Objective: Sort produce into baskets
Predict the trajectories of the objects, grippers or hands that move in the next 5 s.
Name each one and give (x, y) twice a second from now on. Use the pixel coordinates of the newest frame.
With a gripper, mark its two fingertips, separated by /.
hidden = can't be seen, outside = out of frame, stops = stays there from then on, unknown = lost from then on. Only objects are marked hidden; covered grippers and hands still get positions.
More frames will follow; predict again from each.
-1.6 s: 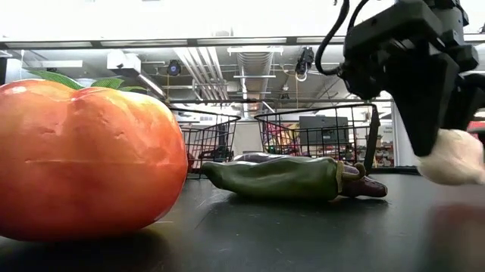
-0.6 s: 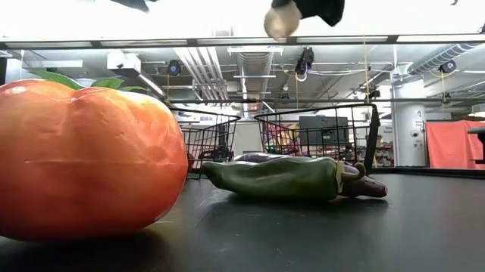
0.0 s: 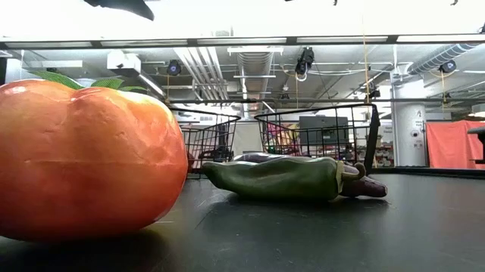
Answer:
white garlic bulb: hidden hidden (297, 63) (314, 91) (337, 131) (338, 140) stops
left gripper: (152, 20)/(154, 17) (157, 26)/(160, 23) (163, 33)/(166, 29) stops
right gripper: outside outside (289, 57)/(307, 63) (305, 88)/(322, 89) (327, 131)/(342, 125) (330, 138)/(343, 133) stops

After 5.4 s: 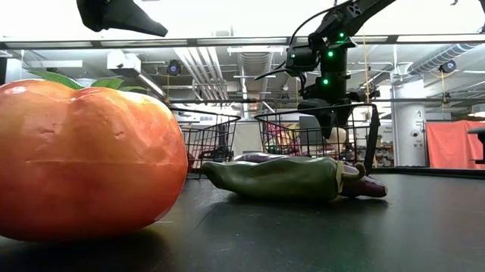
white garlic bulb: (336, 139) (337, 139) (343, 149) (348, 159) (352, 165) stops
left gripper: (164, 36)/(167, 32) (164, 36)/(167, 32) (162, 39)/(165, 35) (159, 42)/(163, 39) (144, 55)/(149, 51) (140, 93)/(160, 91) (129, 150)/(160, 141) (125, 171)/(157, 160) (126, 180)/(155, 170) (134, 175)/(157, 165) (163, 121)/(175, 107)
right gripper: (327, 138)/(340, 133) (328, 138)/(342, 133) (320, 121)/(336, 118) (312, 105)/(330, 104) (300, 64)/(316, 70) (299, 33)/(311, 43) (300, 32)/(311, 41) (302, 34)/(312, 42) (304, 36)/(314, 44) (306, 41)/(316, 48) (309, 47)/(317, 51)

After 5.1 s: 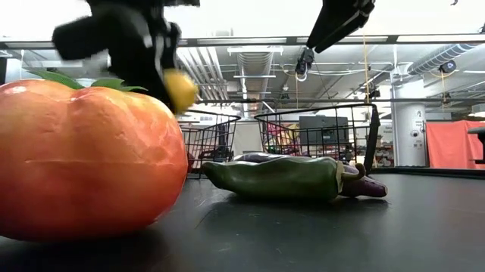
yellow lemon: (174, 91) hidden hidden hidden hidden hidden (179, 157) (180, 163) stops
left gripper: (168, 110)/(179, 95) (164, 117)/(174, 107) (159, 124)/(169, 118) (160, 130)/(169, 128) (168, 137)/(176, 134) (176, 143)/(183, 141) (180, 137)/(187, 134) (178, 110)/(186, 107) (170, 70)/(175, 67) (146, 49)/(152, 45) (97, 43)/(125, 49)
right gripper: (309, 48)/(318, 52) (308, 47)/(317, 52) (307, 47)/(316, 53) (306, 47)/(316, 53) (307, 48)/(317, 54) (308, 49)/(318, 55) (308, 49)/(318, 56) (308, 48)/(318, 57) (309, 47)/(319, 56) (318, 40)/(323, 44) (295, 34)/(302, 40)

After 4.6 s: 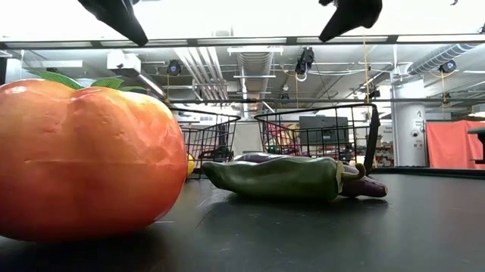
large red-orange tomato: (80, 159) (80, 159) (80, 159) (79, 159) (80, 140) (121, 43) (192, 4) (194, 55) (184, 75) (181, 101) (199, 124)
yellow lemon: hidden hidden hidden hidden hidden (2, 174) (36, 173) (17, 174) (33, 174) (26, 175) (18, 177)
left gripper: (141, 45)/(147, 42) (87, 43)/(119, 50) (44, 36)/(79, 43) outside outside outside outside outside outside outside outside
right gripper: (321, 39)/(324, 41) (289, 33)/(296, 40) (204, 59)/(221, 72) (81, 73)/(144, 102) (75, 109)/(146, 121) (130, 5)/(176, 38) (188, 0)/(216, 2) (188, 45)/(212, 55) (179, 66)/(202, 76) (175, 94)/(197, 97) (194, 117)/(214, 116)

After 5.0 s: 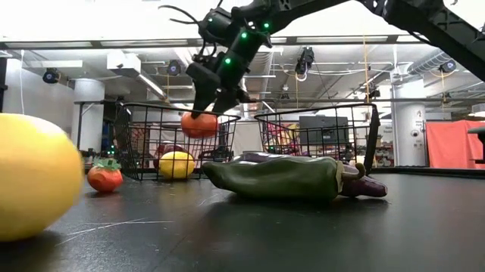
large red-orange tomato: (199, 124) (197, 125) (196, 126) (197, 133) (201, 161) stops
left gripper: outside outside outside outside outside outside outside outside (73, 3)/(78, 1) (80, 13)/(87, 7) (88, 22)/(96, 16)
right gripper: (194, 117)/(214, 116) (191, 116)/(212, 117) (191, 118)/(212, 119) (192, 118)/(212, 120) (191, 118)/(208, 124) (192, 75)/(207, 88) (202, 14)/(212, 38) outside (370, 76)/(375, 73) outside outside

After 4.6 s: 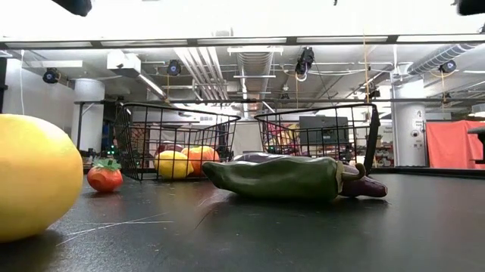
yellow bell pepper: hidden hidden hidden hidden hidden hidden hidden hidden (418, 27) (322, 61) (311, 89)
left gripper: (82, 15)/(89, 9) (90, 23)/(98, 17) (98, 32)/(106, 26) (105, 40)/(114, 34) (107, 38)/(115, 32) (109, 37)/(117, 31) (111, 38)/(119, 32) (113, 39)/(121, 33) (114, 39)/(122, 33) (110, 39)/(117, 33) (96, 48)/(104, 43)
right gripper: outside outside outside outside outside outside outside outside (453, 15)/(458, 24) (326, 64)/(343, 68) (314, 93)/(330, 94)

